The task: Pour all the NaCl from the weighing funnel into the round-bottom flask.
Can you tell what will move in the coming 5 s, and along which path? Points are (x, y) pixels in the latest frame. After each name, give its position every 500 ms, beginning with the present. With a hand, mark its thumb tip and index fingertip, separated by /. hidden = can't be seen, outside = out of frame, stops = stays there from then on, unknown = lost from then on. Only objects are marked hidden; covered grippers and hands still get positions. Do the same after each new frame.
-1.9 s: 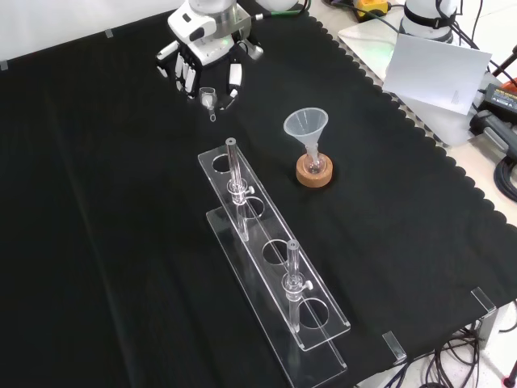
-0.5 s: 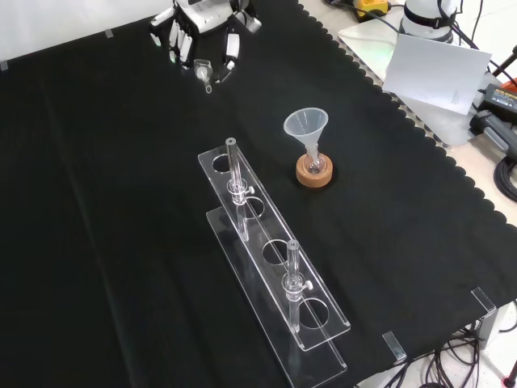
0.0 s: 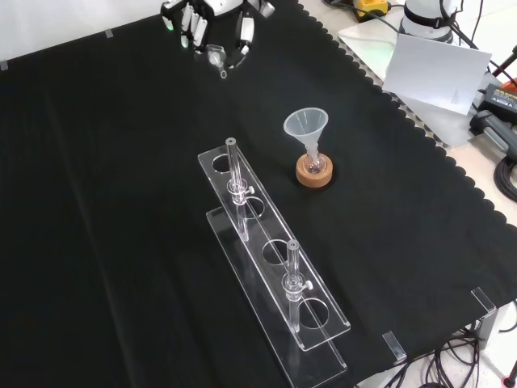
clear glass weighing funnel: (217, 59) (243, 58) (263, 68) (276, 76) (283, 80) (290, 83) (292, 87) stops
white five-fingered robot hand: (231, 65)/(200, 55) (256, 63)/(227, 55) (276, 73)/(247, 65) (288, 79)/(259, 73) (295, 82)/(266, 77) (302, 85)/(272, 82) (304, 88)/(274, 85) (301, 89)/(272, 87) stops

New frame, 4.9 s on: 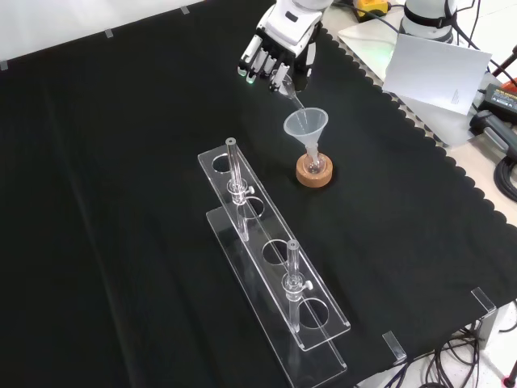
white five-fingered robot hand: (300, 87)/(273, 89) (299, 86)/(274, 88) (296, 85)/(274, 89) (295, 85)/(275, 90) (294, 85)/(276, 92) (292, 86)/(277, 93) (291, 86)/(277, 94) (290, 86)/(277, 94) (292, 85)/(281, 94) (294, 86)/(285, 95) (294, 88)/(287, 97)

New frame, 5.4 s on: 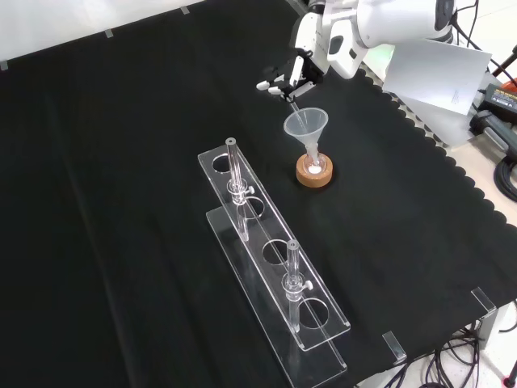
white five-fingered robot hand: (294, 90)/(288, 99) (294, 91)/(289, 101) (294, 92)/(289, 102) (294, 91)/(291, 102) (295, 92)/(294, 104) (297, 94)/(297, 107) (298, 93)/(300, 106) (300, 92)/(302, 106) (300, 94)/(303, 108) (298, 91)/(300, 104) (296, 84)/(295, 97)

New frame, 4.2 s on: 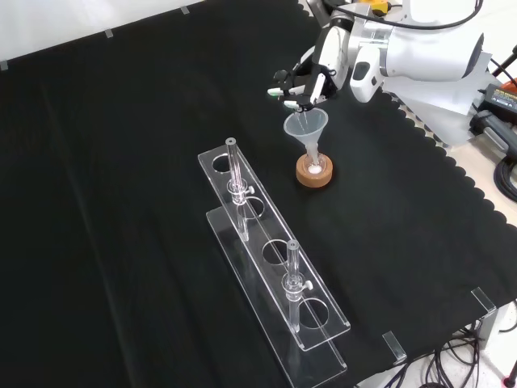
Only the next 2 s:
clear glass weighing funnel: (297, 104) (295, 97) (293, 90) (292, 85) (287, 79)
white five-fingered robot hand: (300, 95)/(303, 109) (298, 88)/(298, 101) (296, 82)/(293, 94) (295, 77)/(288, 88) (293, 71)/(277, 77)

